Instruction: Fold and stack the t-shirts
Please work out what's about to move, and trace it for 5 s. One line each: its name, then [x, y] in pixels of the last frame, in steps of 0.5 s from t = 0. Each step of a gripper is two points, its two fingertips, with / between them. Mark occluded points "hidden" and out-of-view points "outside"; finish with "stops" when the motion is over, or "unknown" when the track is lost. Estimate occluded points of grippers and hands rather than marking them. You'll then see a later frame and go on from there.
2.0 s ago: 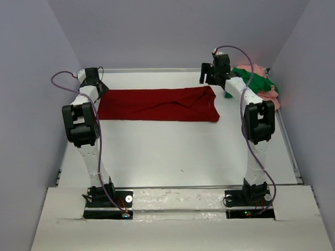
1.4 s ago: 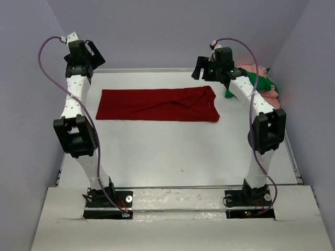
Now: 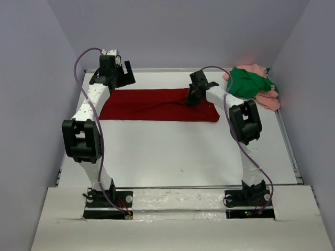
left gripper: [135, 82]/[117, 87] [135, 83]/[117, 88] [135, 84]/[118, 89] [136, 85]/[119, 86] [135, 82]/[120, 76] [132, 86]/[119, 77] [130, 100]/[118, 91] [128, 103]/[117, 93] [127, 111]/[118, 101] [129, 112]/[119, 103] [136, 115]/[123, 109]
right gripper: [187, 103]/[192, 105] [183, 91]/[186, 93] [179, 89]/[186, 91] [178, 90]/[191, 93] [186, 84]/[203, 88] [191, 95]/[205, 106] [189, 92]/[201, 113] [186, 92]/[195, 113] [185, 93]/[194, 115] [184, 92]/[195, 114] [186, 92]/[197, 112]

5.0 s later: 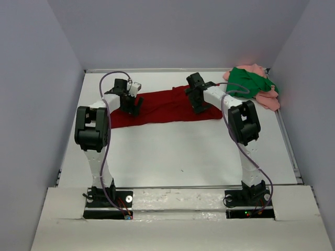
red t-shirt: [162, 107] [167, 119] [168, 123] [175, 121] [176, 122] stops
left gripper: [136, 115]/[123, 109] [157, 137]/[141, 136] [167, 144]/[151, 145] [185, 145]/[168, 147] [187, 135]/[167, 137] [189, 125]/[167, 126] [167, 125]/[142, 131] [159, 142]/[135, 149] [163, 167]/[142, 172] [163, 170]/[145, 174] [164, 172]/[148, 175]
right gripper: [186, 92]/[197, 112] [187, 91]/[201, 109] [179, 84]/[195, 98] [175, 78]/[190, 89] [183, 60]/[201, 68] [192, 42]/[211, 48] [207, 98]/[229, 103] [204, 157]/[223, 160] [203, 175]/[216, 177] [199, 173]/[209, 176] [196, 174]/[204, 177]

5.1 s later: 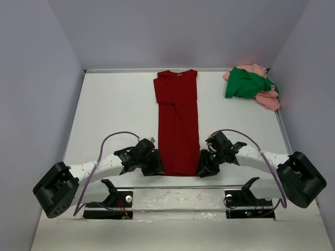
red t-shirt: [178, 122] [178, 120] [177, 112] [177, 104] [176, 103] stops
left gripper: [164, 173]/[149, 175] [162, 166]/[155, 168] [162, 146]/[159, 148] [163, 118]/[160, 120] [161, 107]/[159, 109] [160, 107]/[157, 108] [160, 106]/[158, 107] [160, 109]/[156, 111] [160, 118]/[152, 120] [161, 127]/[149, 128] [162, 134]/[150, 135]
right gripper: [196, 175]/[203, 177] [197, 168]/[202, 169] [194, 146]/[197, 148] [191, 120]/[195, 122] [193, 111]/[196, 112] [192, 110]/[195, 111] [192, 108]/[195, 109] [192, 111]/[196, 112] [192, 121]/[199, 122] [192, 131]/[202, 132] [192, 137]/[202, 138]

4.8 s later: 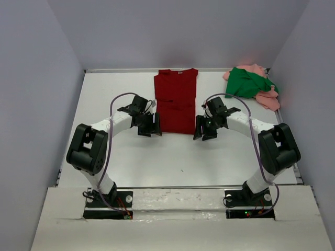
red t-shirt: [176, 101] [176, 101] [176, 101] [175, 105] [174, 111] [173, 110] [171, 104] stops
left gripper: [161, 135]/[148, 136] [163, 132]/[153, 134] [160, 130]/[156, 131] [157, 136]/[154, 137] [157, 141]/[155, 142] [155, 130]/[153, 131] [151, 104]/[148, 106] [158, 86]/[155, 88] [160, 88]/[148, 90] [153, 67]/[135, 72] [165, 79]/[158, 81]
right gripper: [194, 139]/[205, 140] [191, 135]/[199, 136] [193, 134]/[197, 135] [195, 137]/[198, 138] [198, 141]/[201, 142] [197, 130]/[200, 131] [194, 105]/[197, 107] [195, 92]/[198, 93] [194, 93]/[198, 94] [192, 73]/[208, 75] [189, 88]/[195, 89]

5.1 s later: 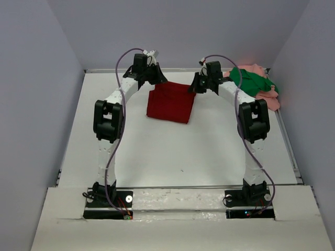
red t-shirt: [171, 102] [171, 102] [171, 102] [171, 102] [171, 102] [171, 102] [164, 100] [117, 92] [105, 91] stops
left gripper: [167, 81]/[162, 83] [162, 84]/[156, 88] [158, 73]/[141, 80] [142, 69]/[123, 76] [154, 102]/[139, 105] [156, 101]/[147, 102] [148, 98]/[145, 99] [102, 88]/[100, 90] [93, 90]/[90, 93] [95, 82]/[83, 88] [99, 60]/[76, 66]
right gripper: [188, 90]/[192, 92] [188, 88]/[191, 90] [190, 79]/[197, 82] [202, 74]/[219, 80] [206, 111]/[223, 117] [207, 110]/[224, 116] [207, 107]/[224, 113] [208, 101]/[224, 106] [207, 98]/[222, 104] [207, 95]/[224, 100] [216, 92]/[233, 98]

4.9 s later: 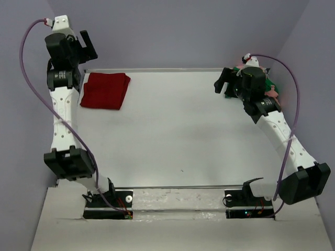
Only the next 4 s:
left gripper: [97, 57]/[73, 64] [107, 69]/[84, 75] [117, 82]/[95, 86] [125, 88]/[103, 91] [143, 104]/[126, 107] [139, 104]/[119, 108] [138, 108]/[119, 112] [136, 109]/[117, 113] [136, 109]/[116, 113]
right gripper: [216, 92]/[233, 97] [216, 94]/[233, 100] [215, 96]/[233, 102] [214, 98]/[231, 104] [206, 101]/[223, 107] [221, 105]/[238, 110] [224, 114]/[241, 119] stops

